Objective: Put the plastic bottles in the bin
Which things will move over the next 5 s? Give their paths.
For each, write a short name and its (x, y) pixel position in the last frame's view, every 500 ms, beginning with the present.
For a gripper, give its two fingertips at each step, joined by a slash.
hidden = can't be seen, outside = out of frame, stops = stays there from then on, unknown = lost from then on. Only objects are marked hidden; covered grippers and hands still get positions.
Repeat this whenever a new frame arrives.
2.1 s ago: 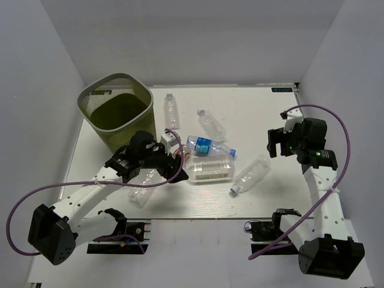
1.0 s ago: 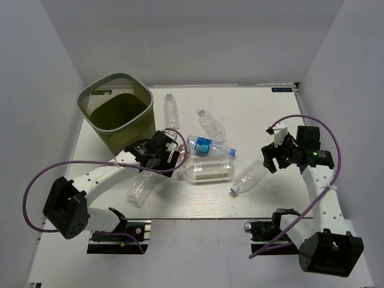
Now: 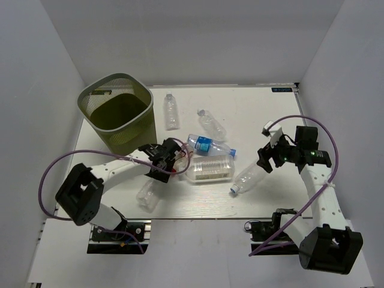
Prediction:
clear ribbed bottle: (154, 188) (158, 104) (136, 90) (126, 115) (129, 128) stops
clear bottle with blue-white cap: (251, 175) (251, 175) (250, 176) (248, 175) (243, 146) (208, 76) (132, 83) (118, 99) (114, 123) (113, 129) (113, 129)
small red-capped bottle: (181, 158) (181, 158) (181, 158) (181, 158) (181, 158) (181, 158) (181, 158) (181, 158) (181, 158) (181, 158) (179, 146)
large square clear bottle: (208, 169) (208, 169) (208, 169) (208, 169) (208, 169) (208, 169) (208, 169) (208, 169) (209, 168) (213, 167) (217, 170)
robot's left gripper: (153, 176)/(163, 180) (172, 94)/(185, 97) (118, 74)/(131, 70) (114, 86)/(136, 81) (180, 114)/(193, 125) (169, 156)/(184, 164) (165, 161)/(182, 168) (164, 165)/(181, 171) (164, 163)/(182, 169) (173, 152)/(191, 158) (178, 153)/(190, 157)
robot's right gripper: (257, 163)/(269, 150) (258, 174)/(257, 155) (257, 181)/(252, 162) (253, 180)/(250, 173) (252, 151)/(249, 139) (202, 78)/(206, 66) (126, 89)/(126, 77) (114, 99)/(117, 82) (127, 81)/(129, 74) (214, 95)/(225, 84) (223, 134)/(232, 122)

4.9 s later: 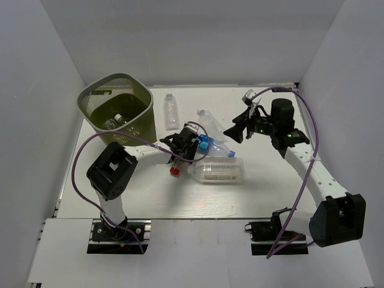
green mesh bin: (120, 117) (120, 117) (120, 117) (120, 117) (120, 117) (120, 117) (116, 118) (112, 119) stops
small red-capped bottle: (182, 157) (168, 111) (144, 84) hidden hidden hidden hidden hidden hidden hidden hidden
blue-labelled bottle: (209, 145) (209, 145) (209, 145) (209, 145) (208, 142) (184, 69) (150, 71) (114, 79) (110, 107) (117, 120) (121, 121)
robot's left gripper: (178, 153)/(190, 157) (185, 113)/(199, 117) (128, 76)/(146, 72) (93, 87)/(115, 77) (154, 97)/(172, 107) (177, 161)/(186, 171) (174, 180)/(183, 189) (174, 184)/(183, 192) (175, 180)/(187, 188) (185, 165)/(196, 180) (183, 160)/(189, 178)
robot's right gripper: (223, 132)/(232, 121) (222, 140)/(230, 130) (215, 148)/(223, 137) (213, 152)/(221, 141) (210, 150)/(212, 147) (189, 82)/(192, 78) (134, 82)/(135, 77) (112, 90)/(113, 83) (106, 111)/(110, 91) (191, 59)/(194, 55) (233, 113)/(238, 103)

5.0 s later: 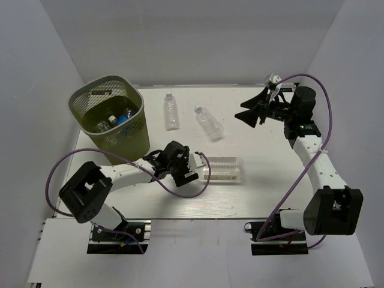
large square clear bottle: (215, 170) (219, 169) (222, 167) (210, 133) (138, 89) (111, 90) (111, 105) (112, 111) (110, 114) stops
robot's left gripper: (184, 162)/(189, 179) (193, 157)/(197, 174) (196, 166)/(198, 175) (188, 133)/(196, 141) (130, 105)/(144, 105) (107, 129)/(120, 124) (108, 136)/(121, 130) (103, 139)/(124, 128) (178, 122)/(189, 127) (179, 153)/(192, 159) (173, 148)/(190, 152)
robot's right gripper: (235, 114)/(240, 104) (241, 121)/(246, 112) (241, 124)/(245, 116) (248, 122)/(248, 122) (250, 121)/(250, 121) (249, 120)/(249, 120) (249, 122)/(249, 122) (250, 124)/(250, 124) (234, 111)/(244, 104) (200, 116)/(211, 109) (206, 124)/(215, 119)

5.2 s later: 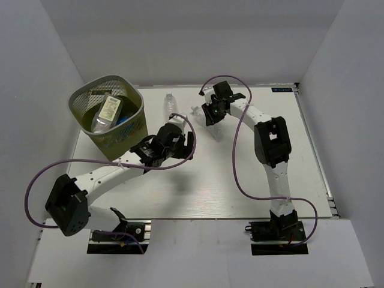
clear bottle with blue-white cap: (208, 122) (190, 73) (139, 67) (125, 87) (127, 105) stops
slim clear bottle: (172, 112) (172, 112) (172, 112) (172, 112) (172, 112) (172, 112) (172, 112) (168, 108) (159, 100) (163, 103) (164, 105)
robot's left gripper: (177, 147)/(194, 150) (177, 180)/(188, 187) (180, 184)/(192, 191) (182, 185)/(194, 192) (188, 166)/(204, 173) (196, 128)/(214, 128) (169, 109)/(186, 106) (159, 118)/(175, 118) (163, 119)/(179, 118) (173, 98)/(190, 90) (161, 97)/(177, 90)
robot's right gripper: (207, 124)/(210, 122) (187, 80)/(191, 74) (132, 68)/(134, 59) (108, 93)/(113, 72) (151, 57)/(151, 57) (268, 86)/(268, 86) (270, 114)/(270, 114) (267, 119)/(267, 119) (261, 125)/(266, 124) (256, 127)/(262, 126) (256, 129)/(261, 128)

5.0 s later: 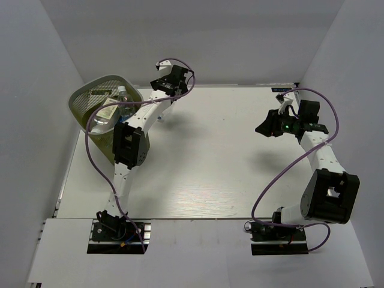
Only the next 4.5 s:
slim clear bottle: (164, 105) (164, 106) (163, 106) (170, 90) (177, 71) (166, 63) (116, 79) (92, 87) (87, 92) (99, 93)
robot's left gripper: (162, 97)/(178, 90) (162, 103)/(178, 105) (158, 95)/(174, 100) (158, 106)/(173, 111) (170, 111)/(176, 113) (145, 59)/(155, 61) (117, 103)/(127, 100) (102, 106)/(111, 100) (101, 112)/(109, 103) (102, 99)/(124, 88)
robot's right gripper: (256, 129)/(261, 128) (255, 131)/(260, 130) (255, 132)/(260, 131) (254, 133)/(259, 132) (254, 133)/(258, 132) (242, 134)/(242, 134) (235, 136)/(235, 136) (236, 139)/(236, 139) (236, 139)/(236, 139) (231, 146)/(241, 138)

